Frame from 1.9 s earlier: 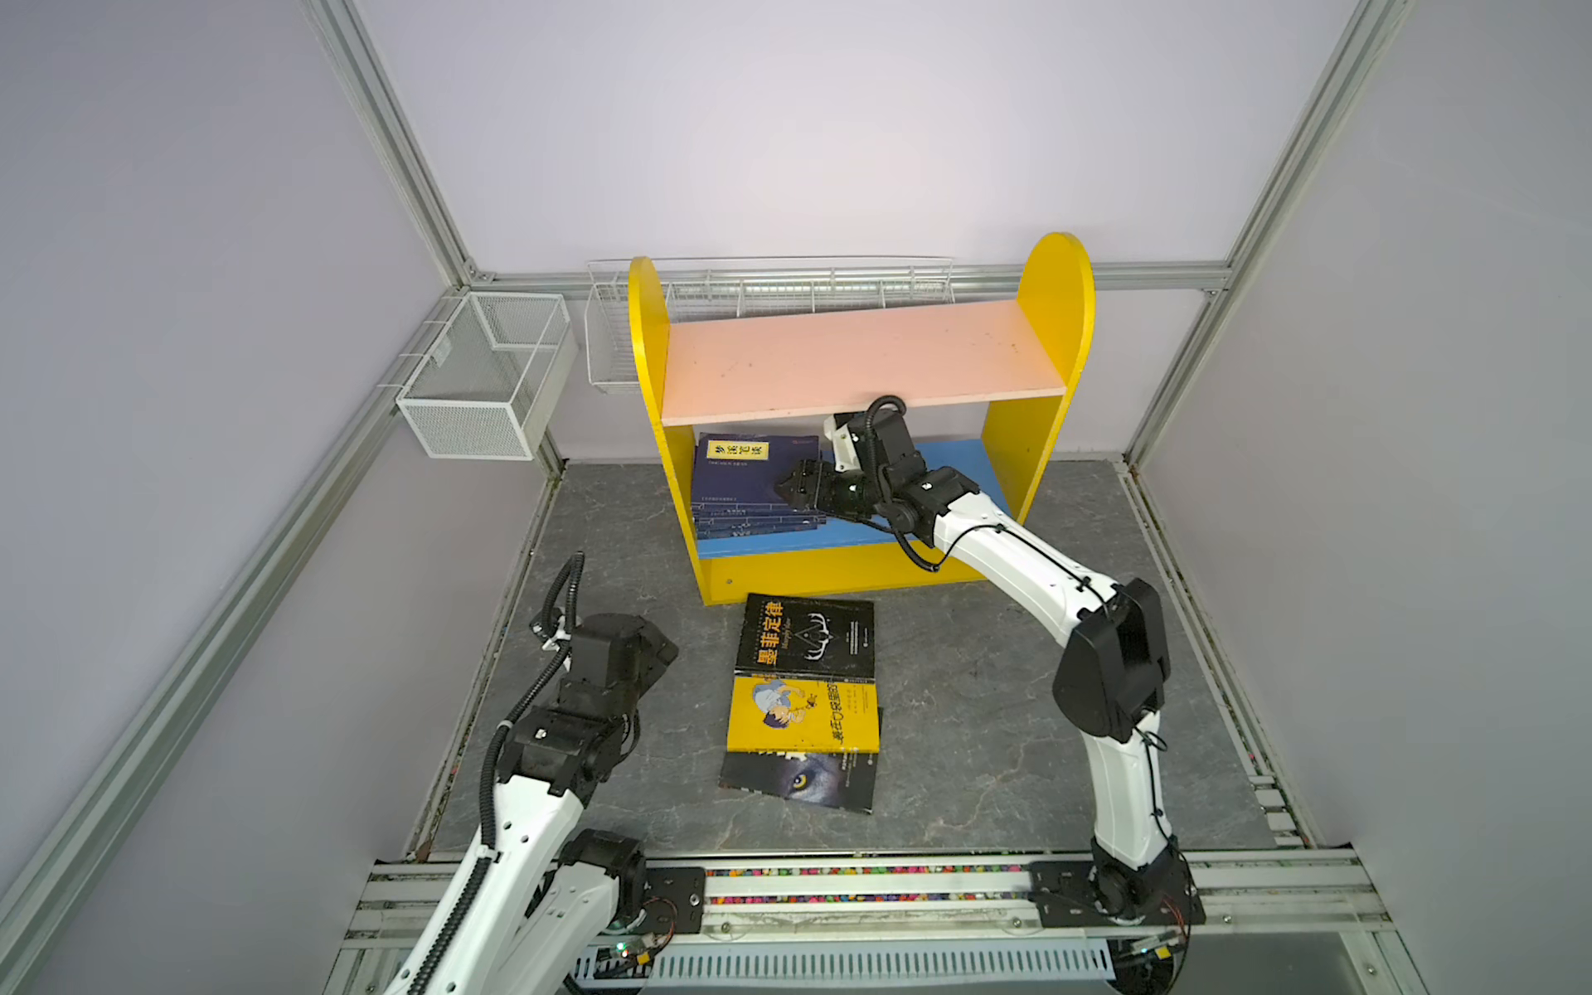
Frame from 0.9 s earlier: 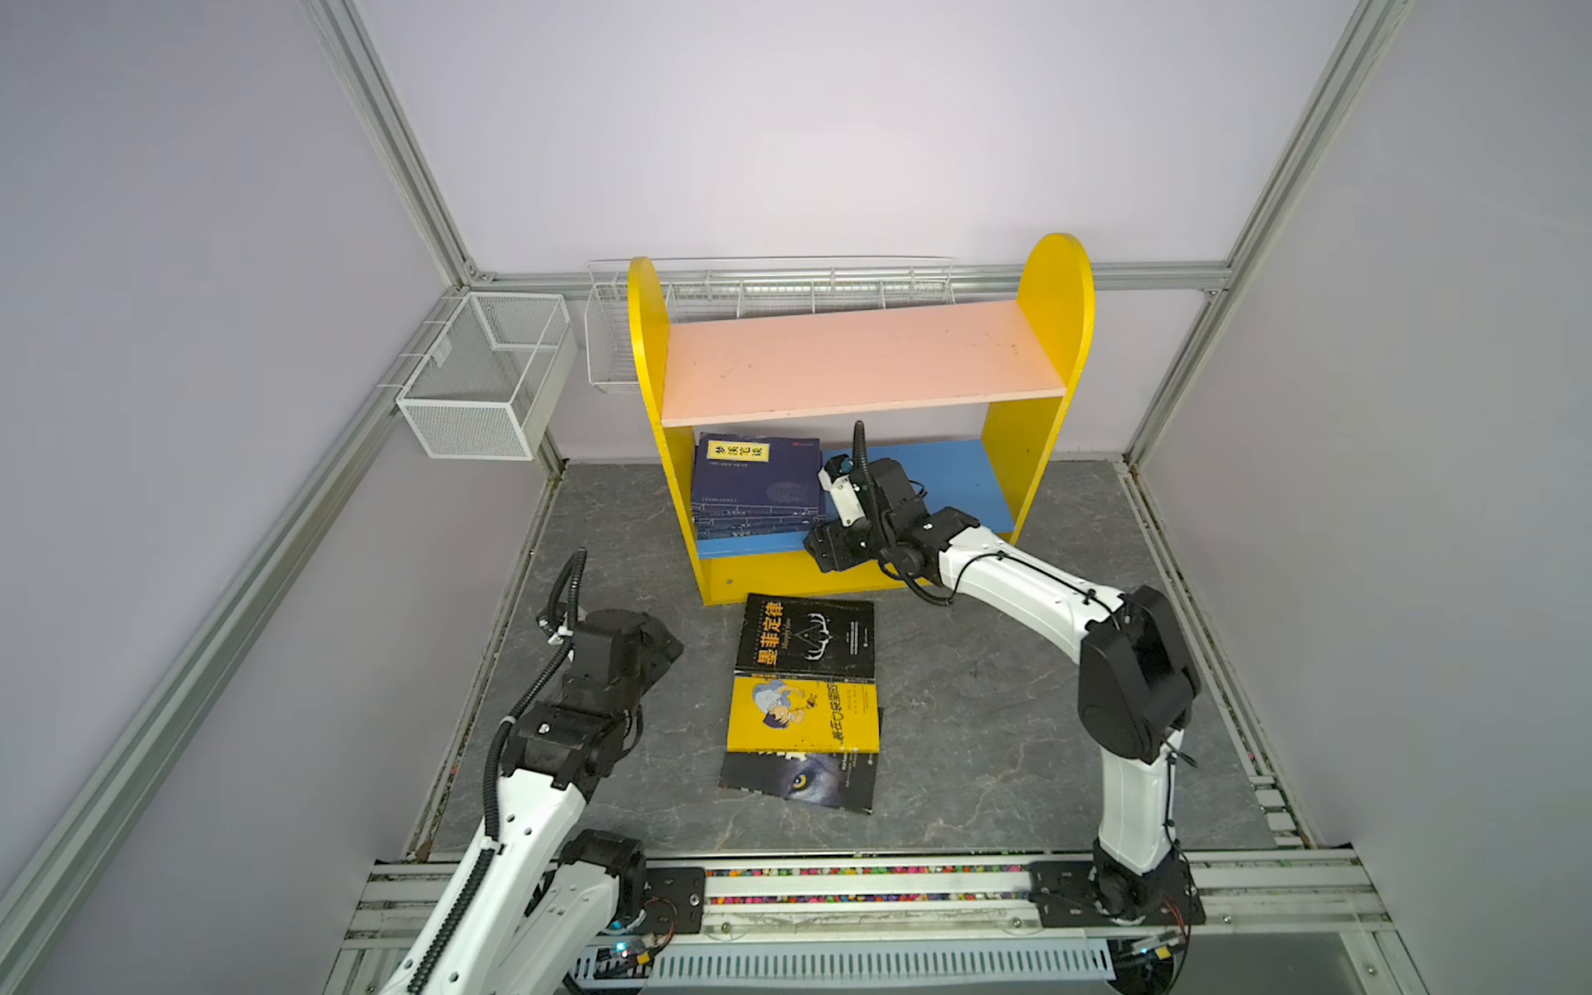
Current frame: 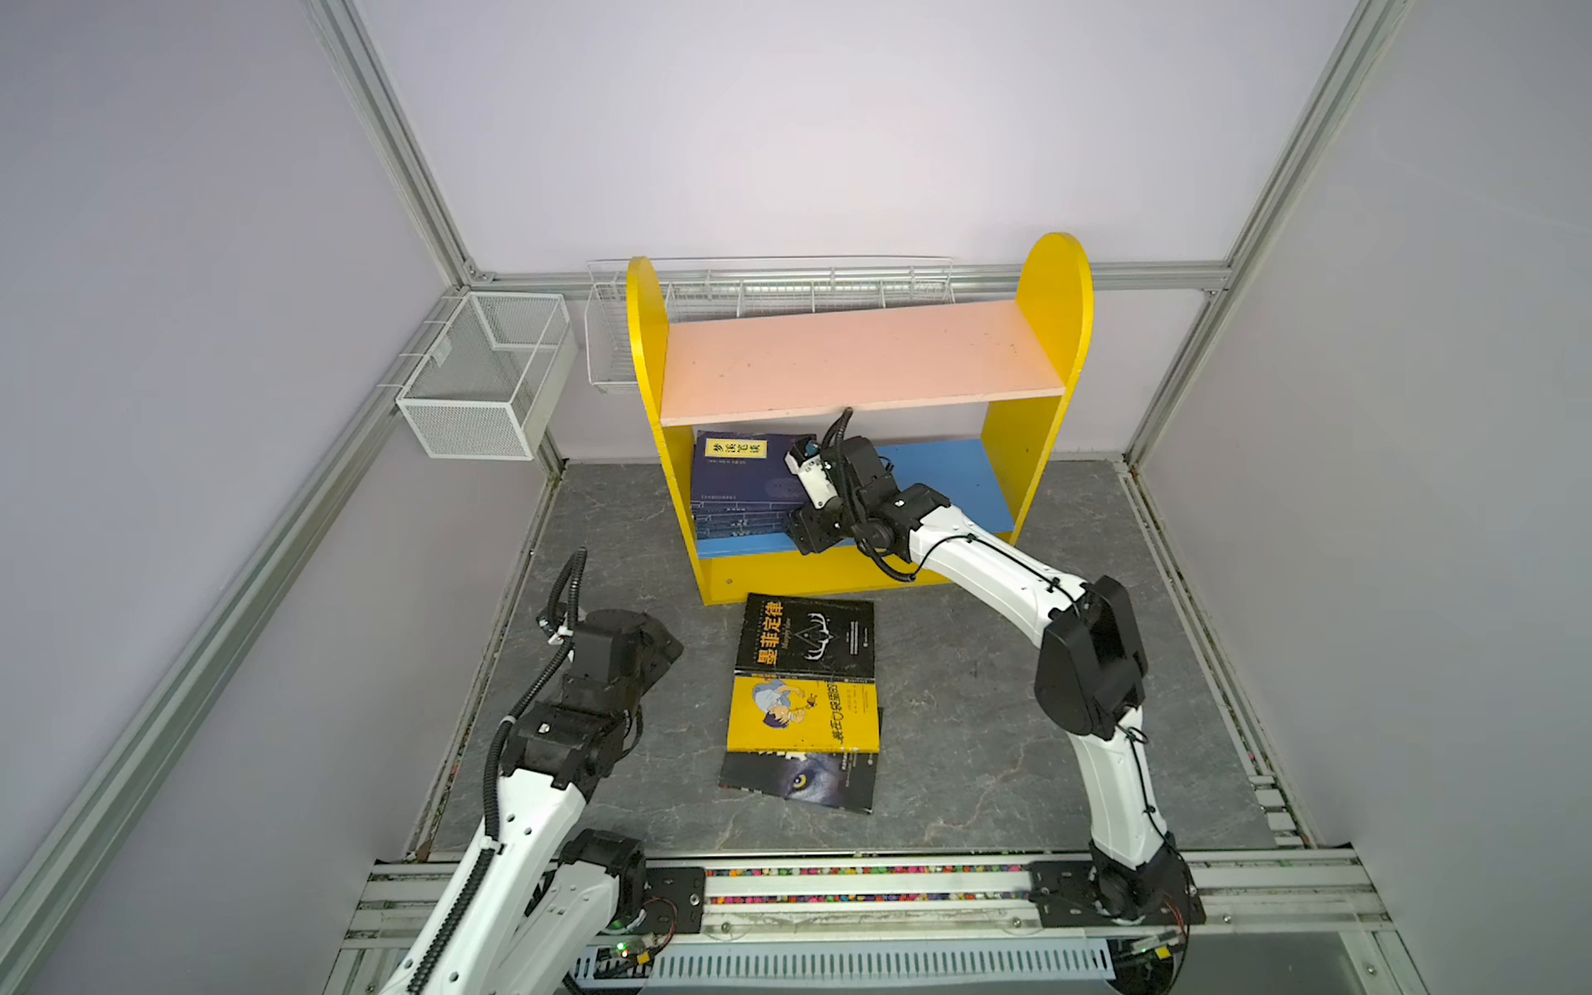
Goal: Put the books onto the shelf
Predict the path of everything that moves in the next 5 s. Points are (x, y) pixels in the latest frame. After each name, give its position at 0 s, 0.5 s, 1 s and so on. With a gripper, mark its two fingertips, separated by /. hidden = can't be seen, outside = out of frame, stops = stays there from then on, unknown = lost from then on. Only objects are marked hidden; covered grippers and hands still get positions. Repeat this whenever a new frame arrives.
robot's left gripper: (611, 672)/(658, 625) (611, 672)/(659, 626) (617, 664)/(667, 622) (633, 651)/(681, 612) (632, 648)/(679, 609) (630, 656)/(677, 616) stops
robot's right gripper: (784, 526)/(818, 507) (786, 521)/(816, 504) (792, 524)/(831, 504) (841, 467)/(875, 471) (825, 471)/(835, 476) (814, 469)/(822, 473) (808, 468)/(823, 471) (828, 491)/(855, 494) (812, 506)/(842, 499) (738, 543)/(774, 502) (737, 525)/(767, 481)

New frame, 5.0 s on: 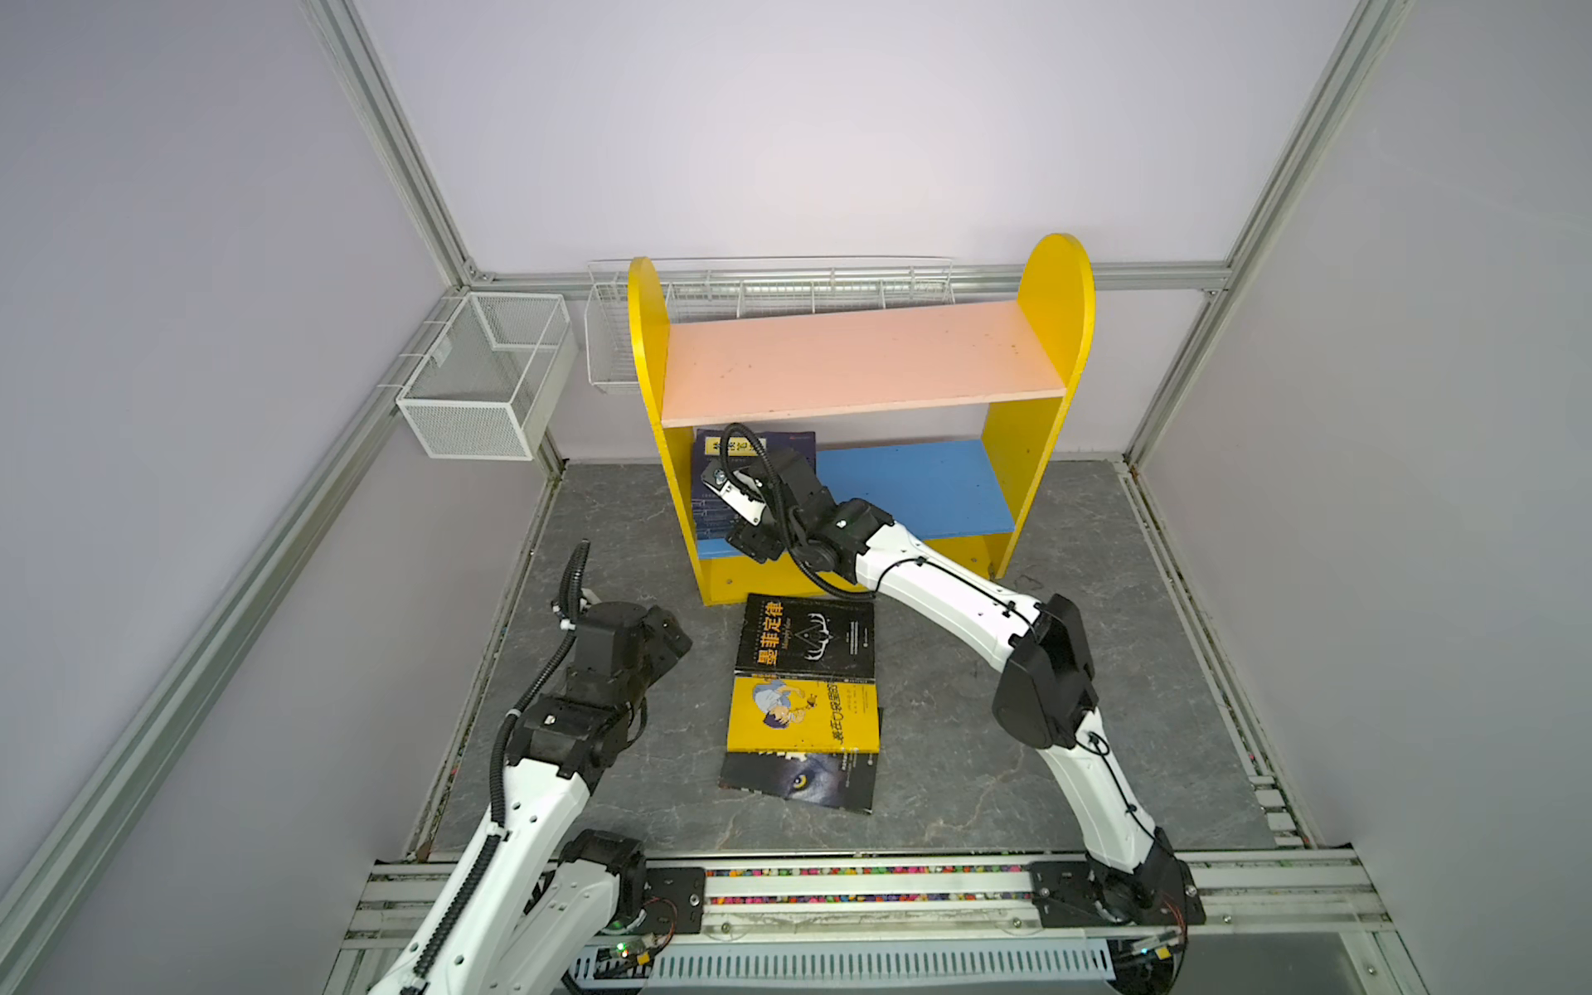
black book with antlers: (806, 637) (806, 637) (806, 637) (806, 637) (807, 637) (807, 634) (807, 629) (808, 629) (818, 630) (841, 601) (862, 577)
robot's left gripper: (622, 658)/(670, 617) (620, 660)/(669, 619) (626, 657)/(677, 619) (664, 658)/(715, 634) (708, 673)/(756, 657) (724, 656)/(765, 643) (741, 646)/(751, 643) (745, 659)/(748, 659) (721, 632)/(760, 614) (754, 647)/(787, 628) (793, 620)/(795, 618)
robot's right gripper: (736, 526)/(767, 481) (745, 513)/(776, 470) (751, 516)/(786, 476) (818, 600)/(860, 570) (846, 661)/(885, 648) (843, 659)/(879, 656) (846, 640)/(868, 642) (852, 621)/(858, 621) (871, 625)/(875, 624) (912, 592)/(916, 592) (918, 577)/(921, 577)

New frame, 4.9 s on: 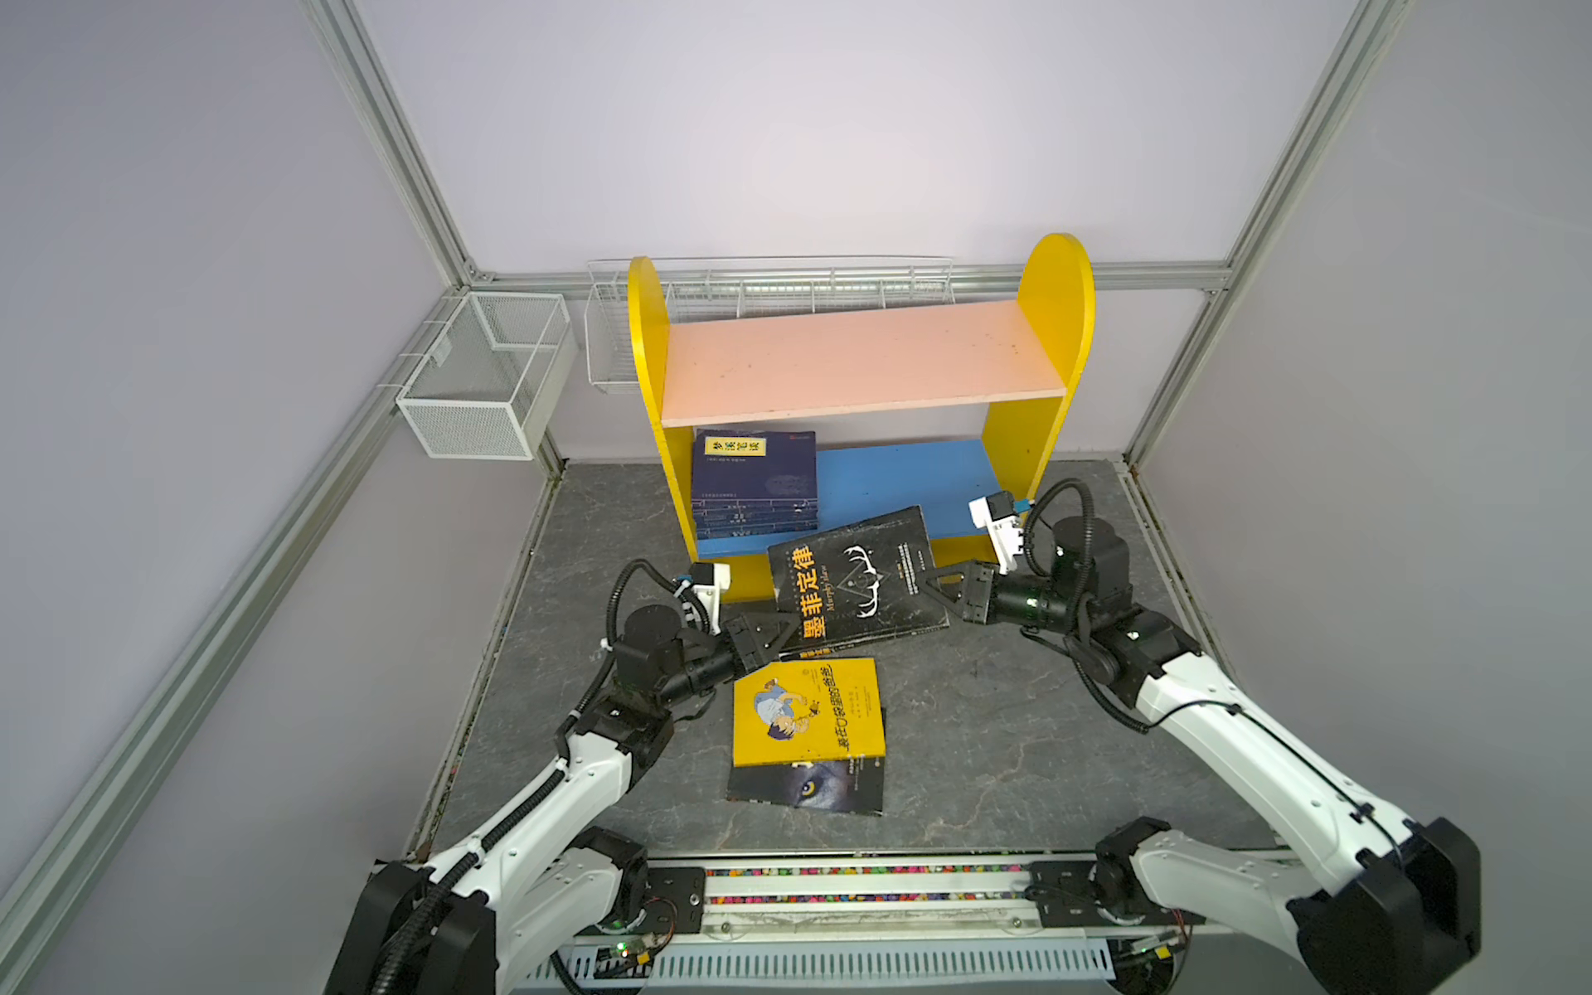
black book with antlers: (858, 580) (886, 557) (914, 517) (940, 483) (945, 475) (943, 476) (938, 485) stops
yellow cartoon book: (808, 711) (808, 711) (808, 711) (808, 711) (808, 711) (808, 711) (808, 711) (808, 711) (808, 711) (811, 698) (819, 663)
robot's left gripper: (790, 626)/(798, 622) (814, 581)/(817, 580) (847, 538)/(851, 537) (893, 501)/(897, 500) (901, 486)/(905, 486) (890, 488)/(926, 482) (878, 482)/(938, 476) (844, 510)/(911, 510) (713, 706)/(776, 695) (726, 736)/(773, 724) (742, 723)/(776, 715)
robot's right gripper: (915, 579)/(918, 579) (942, 555)/(954, 557) (1037, 545)/(1076, 555) (1044, 565)/(1086, 574) (1039, 573)/(1082, 582) (1034, 578)/(1075, 586) (1023, 582)/(1062, 589) (939, 646)/(975, 639) (870, 731)/(899, 719) (848, 708)/(876, 700) (851, 683)/(859, 681)

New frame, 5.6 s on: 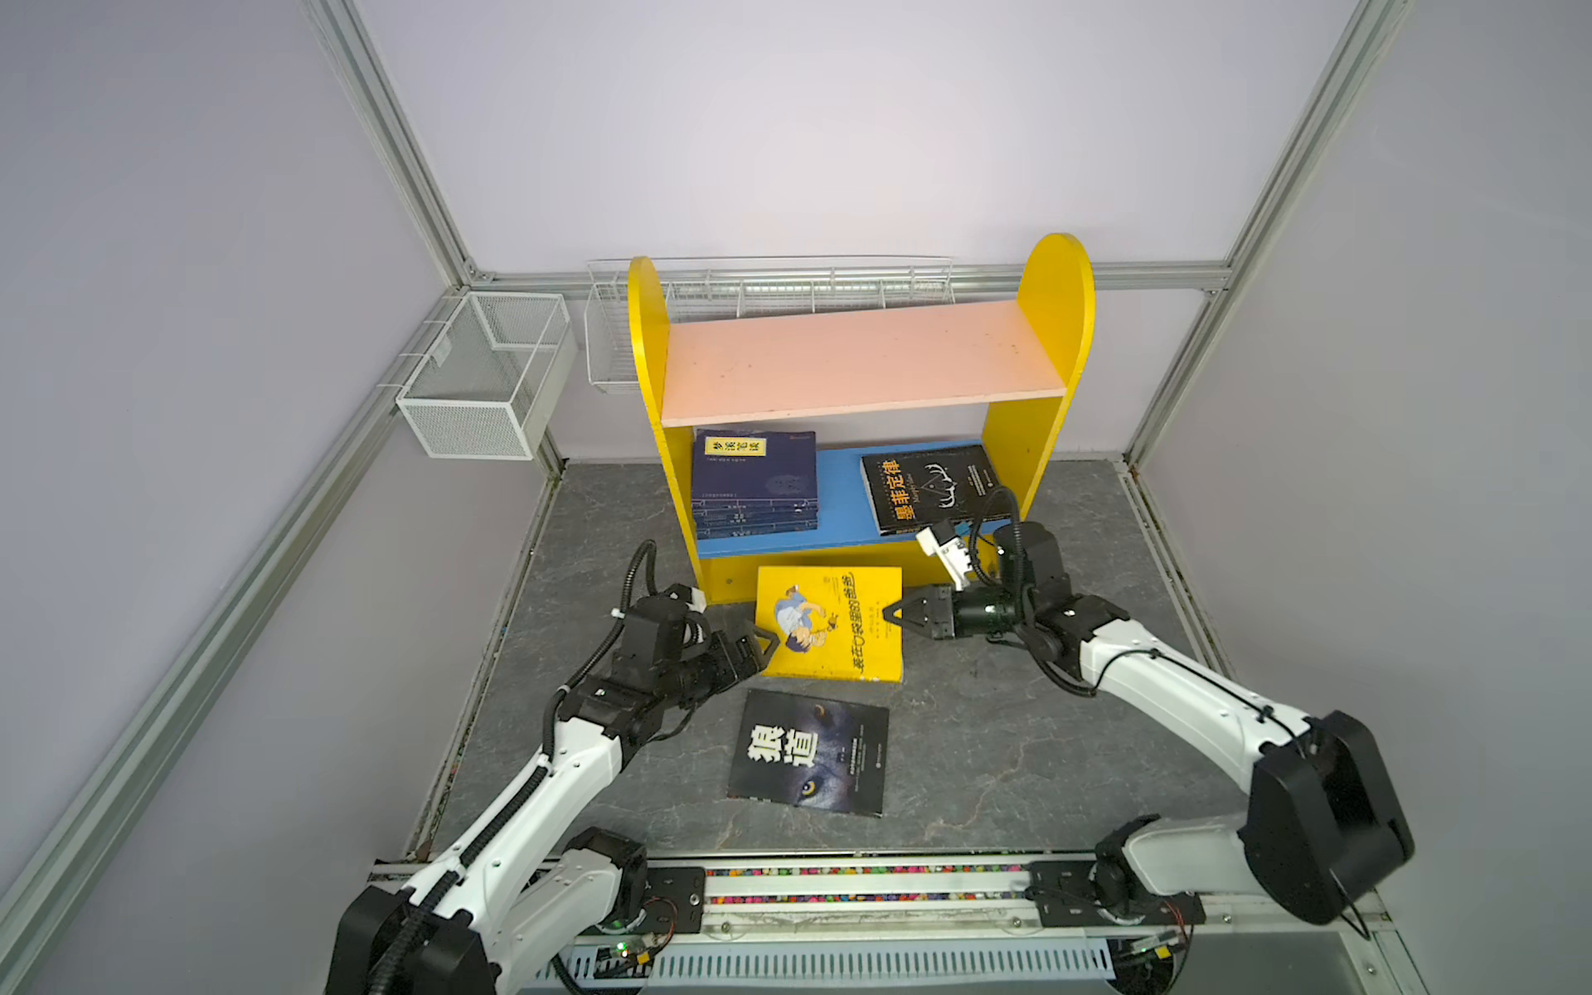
yellow cartoon book: (828, 622) (833, 612) (841, 602) (831, 570) (838, 565) (877, 551) (882, 567) (888, 577) (888, 525) (918, 490) (933, 479)
robot's left gripper: (730, 669)/(776, 641) (772, 646)/(797, 629) (787, 614)/(789, 612) (778, 590)/(780, 589) (782, 592)/(790, 585) (767, 593)/(795, 578) (796, 603)/(813, 594) (816, 594)/(819, 592) (834, 535)/(838, 534) (867, 503)/(870, 502) (900, 478)/(903, 477)
robot's right gripper: (883, 616)/(885, 616) (897, 607)/(898, 607) (905, 608)/(922, 612) (901, 605)/(915, 611) (895, 590)/(897, 591) (936, 572)/(938, 573) (939, 586)/(940, 587) (943, 586)/(950, 589) (1043, 567)/(1073, 583) (1052, 575)/(1082, 593) (1048, 579)/(1079, 597)

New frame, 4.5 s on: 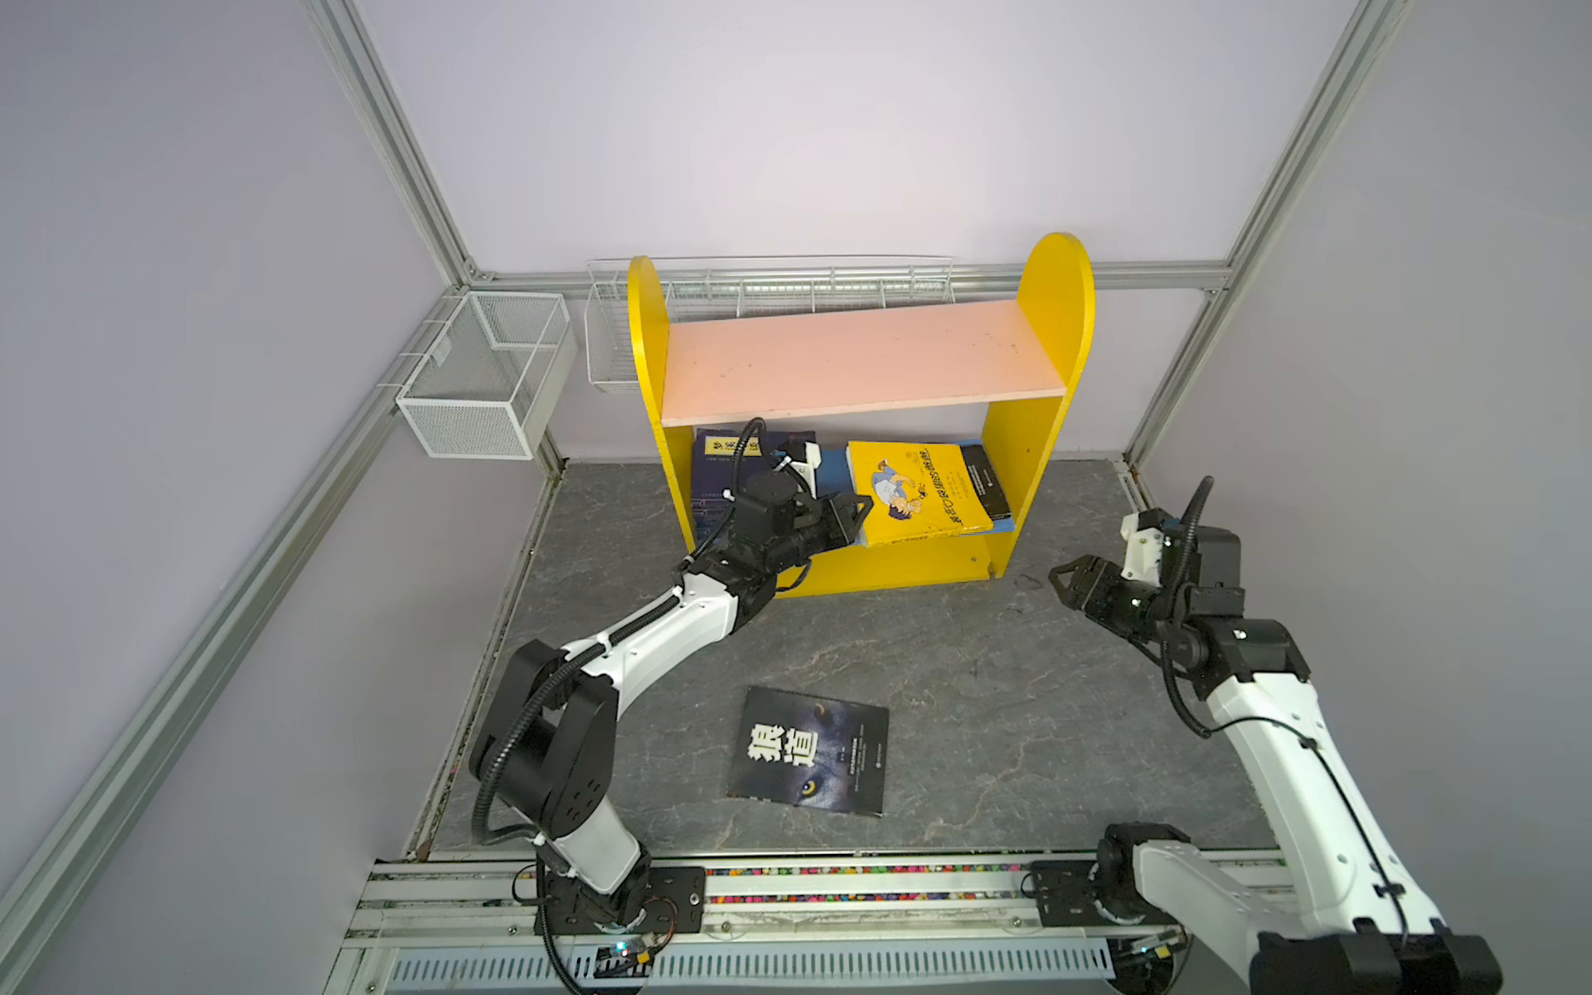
robot's left gripper: (867, 503)/(870, 502) (900, 478)/(903, 477) (895, 484)/(906, 481) (886, 480)/(943, 471) (869, 471)/(933, 467) (813, 526)/(880, 519) (676, 690)/(742, 671) (698, 724)/(762, 711) (701, 730)/(764, 719) (702, 737)/(764, 727) (707, 755)/(764, 747)
robot's right gripper: (1052, 575)/(1082, 593) (1048, 579)/(1079, 597) (1047, 579)/(1077, 596) (1034, 574)/(1061, 590) (987, 585)/(1013, 593) (927, 567)/(939, 569) (899, 542)/(912, 545) (897, 534)/(910, 536) (929, 528)/(945, 531) (962, 522)/(981, 527) (892, 687)/(920, 684)

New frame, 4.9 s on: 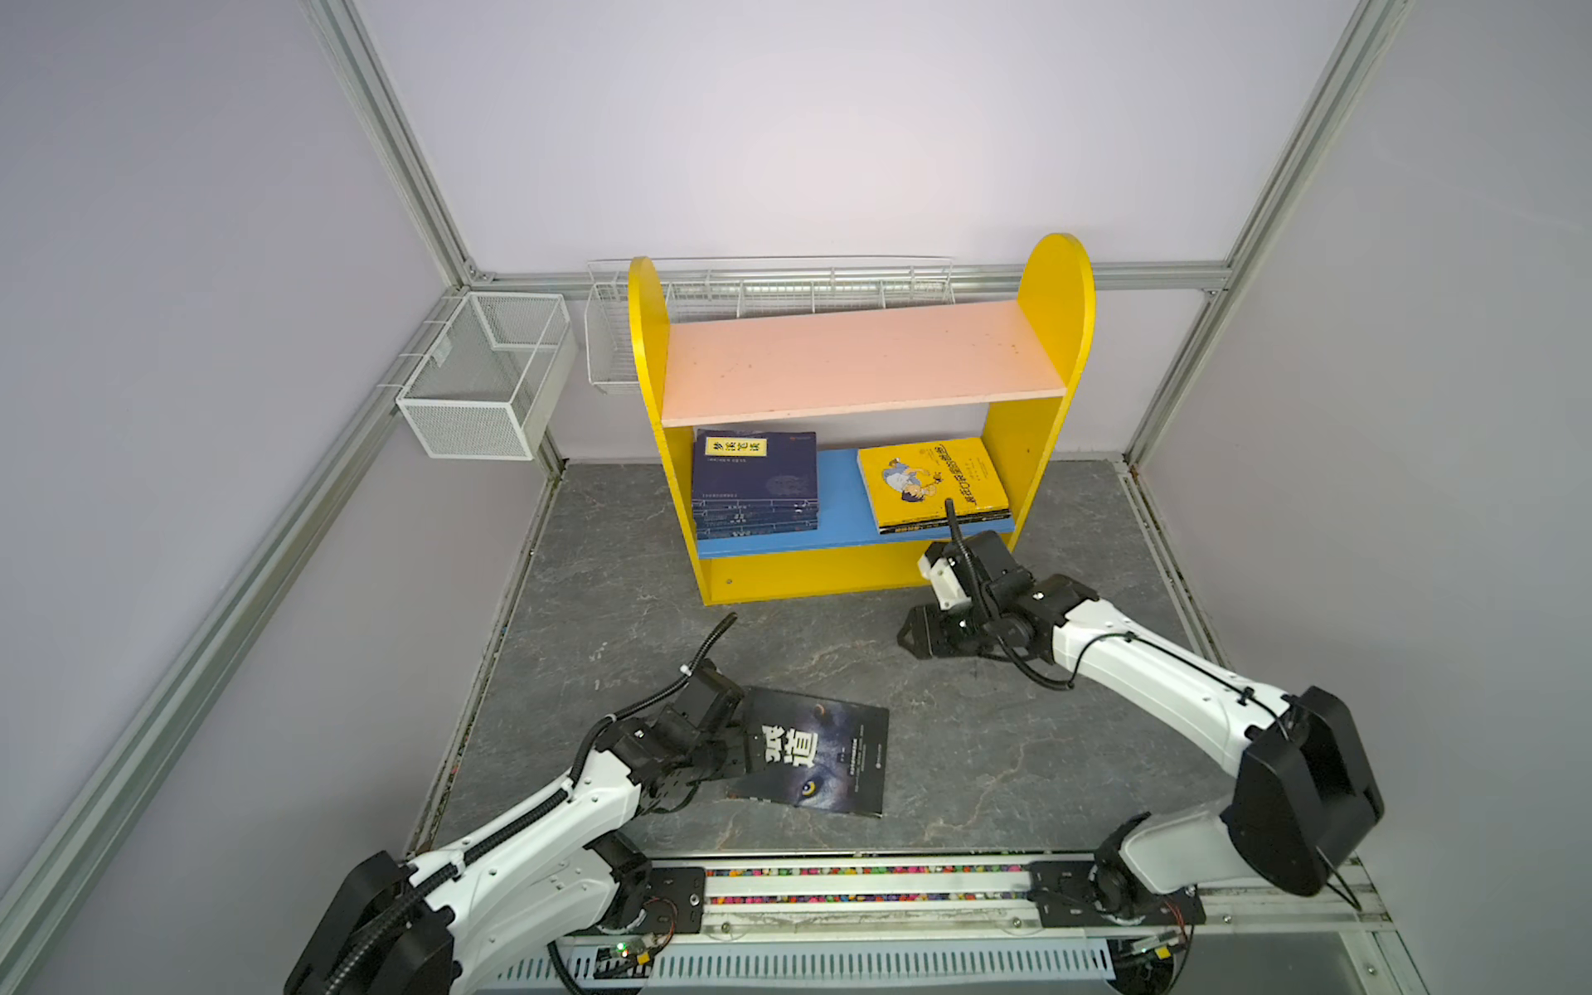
dark book with wolf eye: (808, 751) (808, 751) (818, 746) (818, 724) (835, 666) (846, 617) (849, 626) (842, 623) (828, 610) (834, 591) (853, 599)
robot's left gripper: (703, 753)/(763, 744) (729, 747)/(775, 743) (751, 746)/(771, 745) (752, 742)/(773, 742) (740, 686)/(786, 665) (771, 677)/(805, 655) (791, 652)/(802, 644) (798, 646)/(801, 644) (781, 636)/(783, 635) (773, 618)/(783, 615) (777, 615)/(799, 604)
robot's right gripper: (901, 639)/(930, 637) (887, 774)/(914, 775) (869, 761)/(892, 763) (873, 716)/(877, 716) (903, 644)/(906, 644) (904, 633)/(906, 634) (907, 643)/(909, 644) (906, 655)/(925, 663) (886, 658)/(897, 668) (881, 620)/(881, 622) (925, 620)/(925, 620)

